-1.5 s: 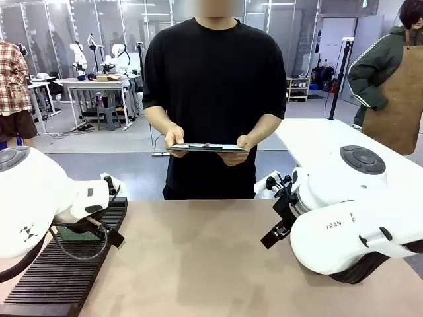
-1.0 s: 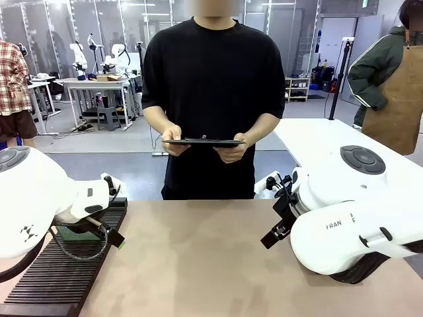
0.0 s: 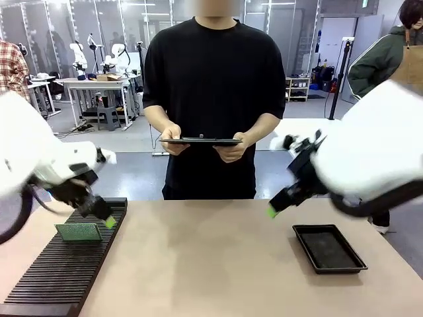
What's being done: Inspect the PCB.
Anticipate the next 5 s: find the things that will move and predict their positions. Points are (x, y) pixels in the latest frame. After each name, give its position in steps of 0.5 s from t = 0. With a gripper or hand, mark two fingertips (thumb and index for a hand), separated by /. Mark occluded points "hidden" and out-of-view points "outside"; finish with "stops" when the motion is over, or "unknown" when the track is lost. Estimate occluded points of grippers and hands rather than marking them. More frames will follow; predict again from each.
robot's left gripper: (112, 224)/(90, 213) (41, 166)/(30, 180) outside outside outside outside (7, 192)/(5, 164) (15, 203)/(22, 172) (18, 213)/(31, 182) (36, 222)/(53, 194) (49, 239)/(62, 212)
robot's right gripper: (296, 203)/(272, 213) (365, 186)/(348, 176) outside outside stops

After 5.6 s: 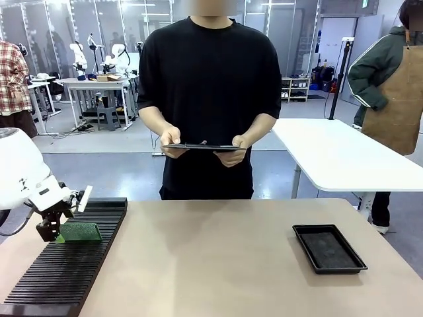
green circuit board: (79, 232) (79, 232) (79, 231) (73, 206) (79, 193) (89, 195) (100, 199) (106, 201) stops
clipboard with paper: (204, 147) (205, 146) (207, 147) (206, 147) (207, 145) (207, 145) (206, 147) (210, 150) stops
pink pen: (204, 143) (205, 142) (208, 143) (206, 143) (207, 140) (206, 140) (205, 142) (209, 148) (209, 152) (208, 152) (209, 149)
hand on the left: (177, 142)/(188, 150) (179, 141)/(190, 149) (180, 143)/(192, 151) (179, 143)/(191, 151) (175, 141)/(190, 148) (174, 142)/(188, 150) (172, 143)/(185, 152) (159, 150)/(174, 156) (147, 156)/(166, 160) (137, 163)/(155, 168) (124, 169)/(140, 179)
hand on the right: (236, 145)/(214, 152) (237, 144)/(215, 151) (239, 145)/(217, 153) (238, 145)/(217, 153) (237, 141)/(216, 150) (232, 141)/(217, 151) (226, 142)/(218, 152) (227, 144)/(223, 157) (227, 146)/(225, 161) (228, 145)/(225, 160) (231, 144)/(227, 158)
robot's left gripper: (64, 239)/(71, 223) (68, 236)/(72, 228) (68, 237)/(69, 236) (61, 214)/(61, 214) (69, 208)/(69, 208) (93, 205)/(93, 205) (98, 209)/(98, 209) (106, 213)/(106, 213) stops

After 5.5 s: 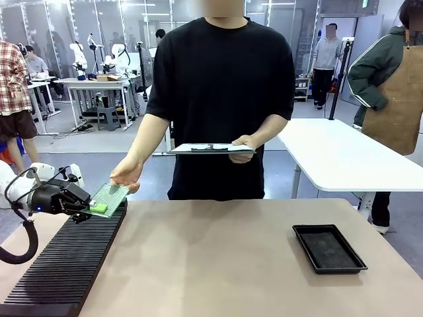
green circuit board: (106, 200) (106, 200) (106, 200) (108, 200) (113, 198) (125, 193) (140, 176) (180, 114) (202, 111) (199, 109) (200, 100)
clipboard with paper: (212, 149) (208, 143) (207, 140) (206, 143) (203, 146) (211, 147) (212, 150) (215, 153) (207, 148) (203, 149) (199, 150)
pink pen: (210, 146) (207, 139) (207, 136) (206, 139) (202, 142) (211, 144) (212, 147) (213, 152) (206, 145) (203, 147) (199, 148)
hand on the left: (111, 176)/(126, 190) (109, 184)/(118, 191) (108, 189)/(114, 192) (109, 188)/(115, 192) (114, 186)/(120, 189) (127, 181)/(132, 185) (139, 165)/(144, 169) (170, 106)/(172, 112) (189, 104)/(192, 112) (184, 105)/(190, 111) (189, 94)/(192, 102)
hand on the right: (233, 143)/(229, 155) (232, 139)/(224, 147) (231, 137)/(221, 143) (228, 138)/(221, 147) (228, 140)/(224, 151) (235, 142)/(230, 154) (236, 144)/(232, 158) (237, 147)/(234, 162) (232, 143)/(227, 154) (229, 144)/(226, 158) (226, 145)/(224, 159)
robot's left gripper: (107, 210)/(107, 211) (107, 210)/(107, 211) (107, 210)/(107, 211) (107, 210)/(107, 211) (105, 204)/(107, 216) (99, 199)/(104, 220) (96, 199)/(102, 222) (96, 200)/(101, 222) (96, 200)/(101, 222) (89, 186)/(94, 208) outside/(5, 182)

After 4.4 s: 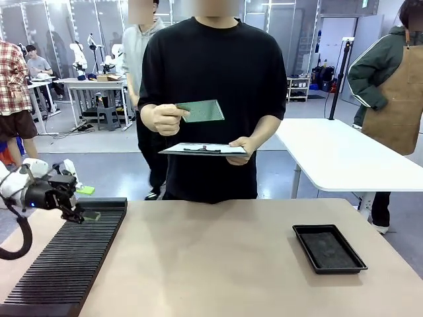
green circuit board: (199, 112) (202, 100) (195, 101) (211, 106) (220, 108) (219, 106) (229, 126) (238, 146) (242, 152) (244, 148) (244, 147)
clipboard with paper: (204, 149) (199, 150) (201, 151) (209, 152) (217, 153) (225, 152) (222, 158) (217, 163) (222, 163) (226, 161) (228, 162)
pink pen: (204, 147) (198, 148) (201, 149) (208, 150) (216, 151) (223, 150) (220, 156) (216, 161) (220, 161) (224, 160) (227, 161)
hand on the left: (182, 108)/(189, 113) (191, 94)/(194, 102) (180, 94)/(185, 102) (193, 102)/(199, 109) (203, 107)/(208, 114) (206, 109)/(211, 116) (222, 125)/(224, 132) (232, 142)/(230, 150) (234, 147)/(231, 156) (239, 144)/(237, 152) (240, 144)/(239, 152)
hand on the right: (230, 144)/(226, 157) (226, 145)/(223, 159) (227, 145)/(225, 160) (231, 146)/(229, 161) (236, 146)/(233, 161) (242, 146)/(236, 159) (237, 150)/(234, 162) (233, 152)/(232, 165) (239, 151)/(236, 166) (244, 152)/(240, 168) (245, 155)/(243, 167)
robot's left gripper: (94, 193)/(99, 216) (18, 157)/(26, 182) outside outside outside stops
robot's right gripper: outside outside outside outside outside outside outside outside outside (401, 170)/(394, 118) (317, 169)/(312, 120)

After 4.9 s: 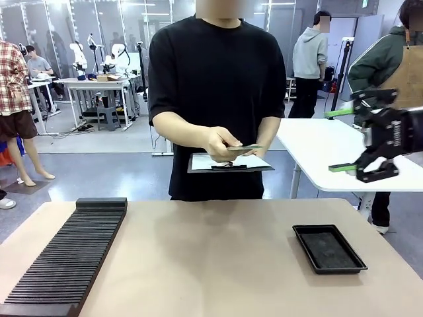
hand on the left: (240, 144)/(239, 152) (241, 143)/(239, 151) (243, 143)/(241, 151) (243, 145)/(241, 152) (241, 146)/(239, 153) (239, 147)/(237, 155) (237, 149)/(239, 157) (235, 151)/(241, 159) (235, 151)/(241, 160) (238, 143)/(246, 172) (231, 137)/(247, 176)
robot's right gripper: (327, 168)/(322, 119) (281, 174)/(278, 128) (262, 171)/(260, 128) (245, 161)/(244, 135) (238, 157)/(237, 142) (233, 151)/(233, 150) stops

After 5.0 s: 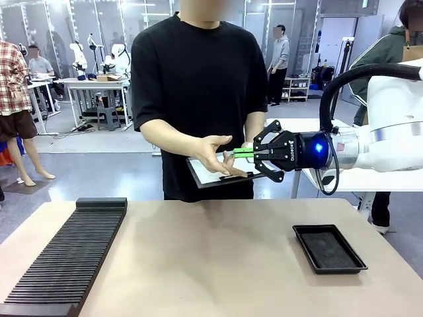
green circuit board: (249, 153) (249, 153) (249, 155) (287, 175) (316, 196) (323, 215) (324, 228) (326, 233) (326, 241) (330, 244) (329, 249)
clipboard with paper: (228, 170) (231, 172) (216, 172) (211, 161) (209, 154) (209, 153) (198, 153) (187, 151) (185, 153) (192, 153) (215, 152)
pink pen: (227, 168) (229, 169) (215, 170) (216, 146) (217, 130) (213, 128) (201, 129) (192, 131) (180, 131) (182, 131) (204, 130)
hand on the left: (231, 137)/(247, 176) (225, 156)/(225, 167) (213, 172)/(219, 172) (218, 147)/(222, 151) (221, 129)/(224, 137) (219, 125)/(222, 119) (207, 126)/(212, 115) (194, 126)/(197, 121) (184, 125)/(184, 129) (185, 127)/(185, 132) (208, 125)/(208, 130)
hand on the right: (239, 152)/(240, 168) (237, 153)/(241, 168) (231, 157)/(237, 169) (233, 150)/(231, 160) (234, 146)/(230, 155) (231, 146)/(228, 156) (219, 144)/(217, 155) (207, 142)/(204, 151) (205, 143)/(203, 151) (211, 142)/(211, 152) (229, 141)/(228, 154)
robot's right gripper: (233, 154)/(233, 153) (233, 154)/(233, 153) (234, 156)/(234, 154) (275, 181)/(275, 180) (310, 216)/(310, 215) (320, 233)/(319, 232) (320, 245)/(319, 245) (321, 250)/(320, 249) (329, 253)/(317, 246) (338, 253)/(317, 242) (352, 255)/(321, 240)

